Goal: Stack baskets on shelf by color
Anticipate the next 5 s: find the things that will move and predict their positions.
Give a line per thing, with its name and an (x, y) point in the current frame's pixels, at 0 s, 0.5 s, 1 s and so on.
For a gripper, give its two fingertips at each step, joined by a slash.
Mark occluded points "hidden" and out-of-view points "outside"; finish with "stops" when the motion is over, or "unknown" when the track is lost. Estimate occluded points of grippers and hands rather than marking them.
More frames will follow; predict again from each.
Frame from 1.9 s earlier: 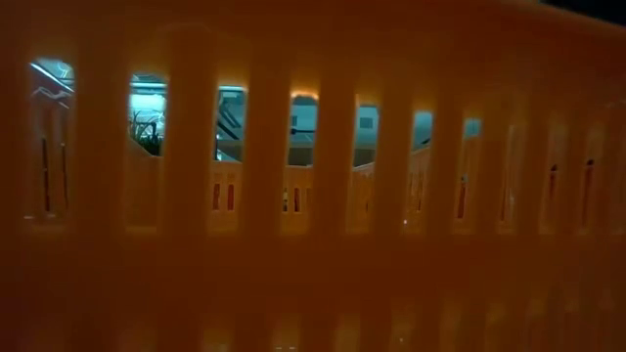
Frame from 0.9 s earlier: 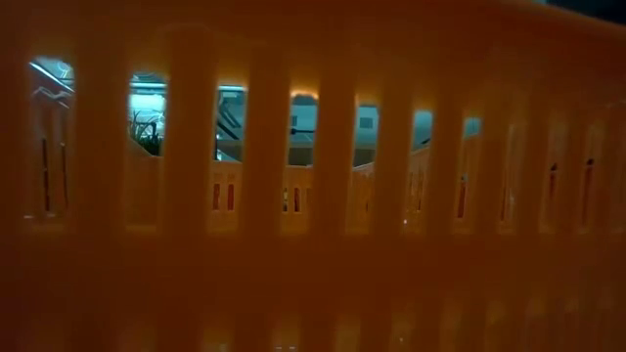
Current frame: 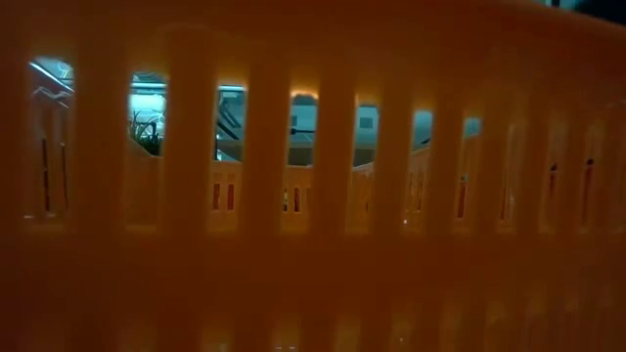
left gripper: outside outside outside outside outside outside outside outside (103, 103)/(160, 98) (86, 128)/(119, 123) (98, 153)/(125, 149)

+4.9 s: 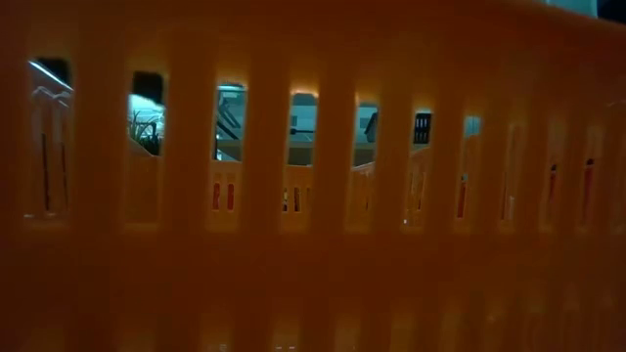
orange slotted basket: hidden hidden hidden hidden (157, 91) (216, 99) (254, 111) (258, 123) stops
left gripper: (98, 152)/(127, 147) (98, 159)/(117, 157) (100, 157)/(114, 157) (115, 128)/(126, 128) (149, 73)/(159, 73) (211, 83)/(221, 83) (250, 98)/(260, 98) (253, 111)/(263, 111) (251, 110)/(270, 110) (249, 96)/(273, 96) (237, 95)/(267, 95)

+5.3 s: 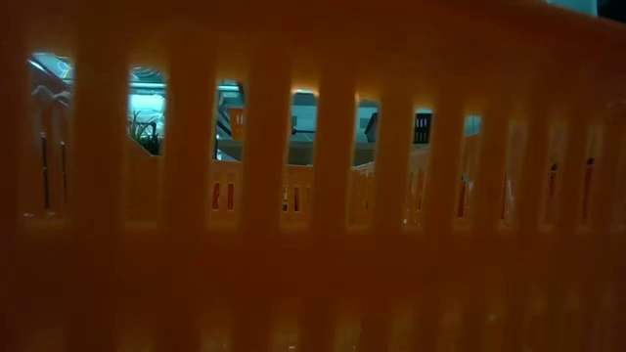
red slotted basket: (233, 197) (233, 197) (233, 197) (260, 132) hidden (335, 109) (334, 119) (334, 126) stops
left gripper: (225, 103)/(259, 103) (210, 176)/(249, 176) (224, 185)/(242, 185) (255, 114)/(265, 114) outside (330, 94)/(339, 94) (329, 106)/(339, 106) (326, 114)/(341, 114) (323, 112)/(345, 112) outside outside

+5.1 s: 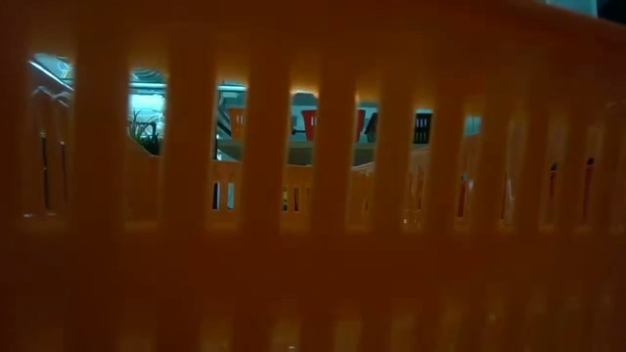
red slotted basket: (507, 199) (507, 199) (507, 199) (507, 199) (507, 199) (507, 199) (507, 199) (507, 199) hidden hidden (348, 94)

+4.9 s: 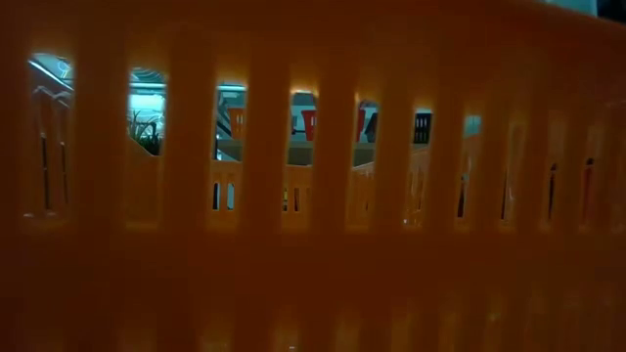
red slotted basket: (349, 90) (344, 110) (340, 122) stops
right gripper: (345, 78)/(355, 78) (340, 98)/(350, 98) (336, 110)/(346, 110) (330, 108)/(352, 108) outside outside outside outside outside outside outside

